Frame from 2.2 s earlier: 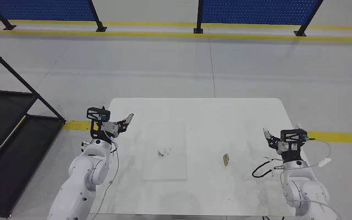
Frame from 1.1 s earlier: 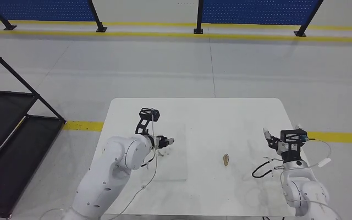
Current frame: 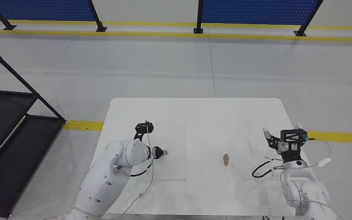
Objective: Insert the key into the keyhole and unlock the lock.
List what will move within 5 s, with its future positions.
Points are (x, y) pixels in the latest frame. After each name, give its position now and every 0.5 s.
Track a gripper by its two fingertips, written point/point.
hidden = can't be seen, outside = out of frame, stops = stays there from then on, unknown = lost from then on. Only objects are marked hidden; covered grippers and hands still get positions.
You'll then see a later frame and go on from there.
robot's left gripper: (146, 153)/(169, 152) (152, 154)/(164, 154) (157, 154)/(164, 154) (159, 154)/(163, 154) (161, 151)/(161, 151) (163, 148)/(163, 148) (153, 145)/(153, 145) stops
robot's right gripper: (262, 129)/(300, 127) (262, 129)/(300, 127) (262, 129)/(300, 127) (262, 129)/(300, 127) (262, 129)/(300, 127) (262, 129)/(300, 127) (262, 129)/(300, 127) (261, 129)/(298, 127) (225, 137)/(255, 128) (214, 145)/(243, 138) (214, 144)/(243, 138)

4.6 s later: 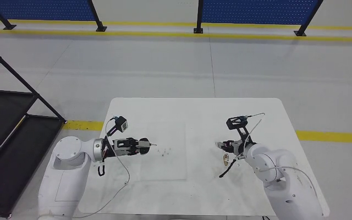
brass padlock: (226, 159) (226, 159) (226, 159) (226, 159) (226, 159) (226, 159) (226, 159) (226, 159) (225, 156) (223, 151) (219, 146)
robot's right gripper: (214, 144)/(243, 138) (215, 146)/(244, 138) (212, 155)/(239, 142) (211, 161)/(238, 150) (212, 168)/(240, 158) (218, 167)/(232, 162) (217, 165)/(229, 161) (218, 161)/(229, 157) (224, 161)/(225, 161) (216, 148)/(216, 148) (211, 142)/(211, 142)

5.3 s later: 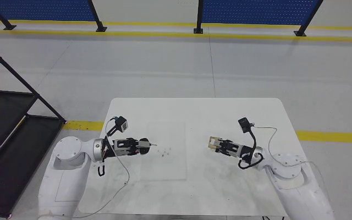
small silver key: (151, 145) (151, 145) (155, 145) (168, 146) (183, 148) (189, 150) (192, 151) (194, 151) (193, 151) (189, 151) (185, 152)
brass padlock: (216, 144) (209, 153) stops
robot's left gripper: (151, 144)/(151, 144) (151, 144)/(151, 144) (151, 144)/(151, 144) (170, 148)/(170, 148) (184, 148)/(184, 148) (188, 150)/(188, 150) (190, 151)/(190, 151) (193, 150)/(193, 150) (195, 151)/(195, 151) (186, 149)/(186, 149) (183, 152)/(183, 152)
robot's right gripper: (210, 143)/(211, 143) (203, 154)/(203, 154) stops

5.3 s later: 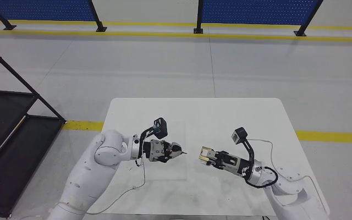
small silver key: (182, 152) (184, 146) (185, 139) (183, 138) (184, 146) (184, 150) (181, 150) (183, 153) (182, 154) stops
brass padlock: (207, 155) (207, 155) (207, 155) (207, 155) (207, 155) (207, 155) (203, 158) (197, 157) (196, 158) stops
robot's left gripper: (182, 152)/(182, 152) (181, 148)/(181, 149) (187, 140)/(187, 140) (182, 138)/(182, 139) (184, 146)/(184, 146) (183, 151)/(183, 151) (180, 151)/(180, 151) (181, 154)/(181, 154) (181, 154)/(181, 154) (182, 155)/(182, 155) (177, 161)/(177, 161)
robot's right gripper: (201, 154)/(201, 154) (201, 154)/(201, 154) (201, 154)/(201, 154) (201, 154)/(201, 154) (201, 154)/(201, 154) (201, 154)/(201, 154) (196, 158)/(196, 158) (190, 157)/(190, 157) (189, 157)/(189, 158) (189, 158)/(189, 158) (190, 164)/(190, 164)

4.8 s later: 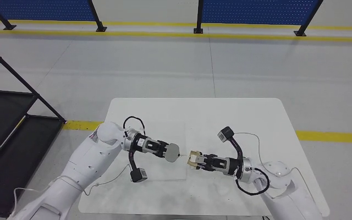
small silver key: (181, 155) (181, 158) (181, 161) (181, 162) (182, 163) (183, 164) (185, 164) (186, 163) stops
brass padlock: (196, 159) (195, 162) (194, 165) stops
robot's left gripper: (180, 156)/(180, 156) (178, 164)/(178, 164) (179, 163)/(179, 163) (179, 162)/(179, 162) (180, 163)/(180, 163) (180, 165)/(181, 165) (183, 166)/(183, 166) (185, 162)/(186, 163) (173, 129)/(174, 162) (178, 118)/(180, 159) (190, 123)/(184, 163)
robot's right gripper: (190, 159)/(190, 160) (189, 165)/(189, 165) stops

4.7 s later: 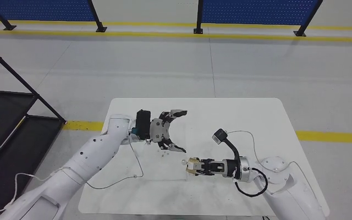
robot's left gripper: (185, 109)/(184, 154) (191, 130)/(184, 167) (185, 134)/(178, 165) (180, 140)/(178, 155) (182, 152)/(175, 163) (186, 157)/(180, 167) (187, 161)/(186, 164) (186, 164)/(186, 164) stops

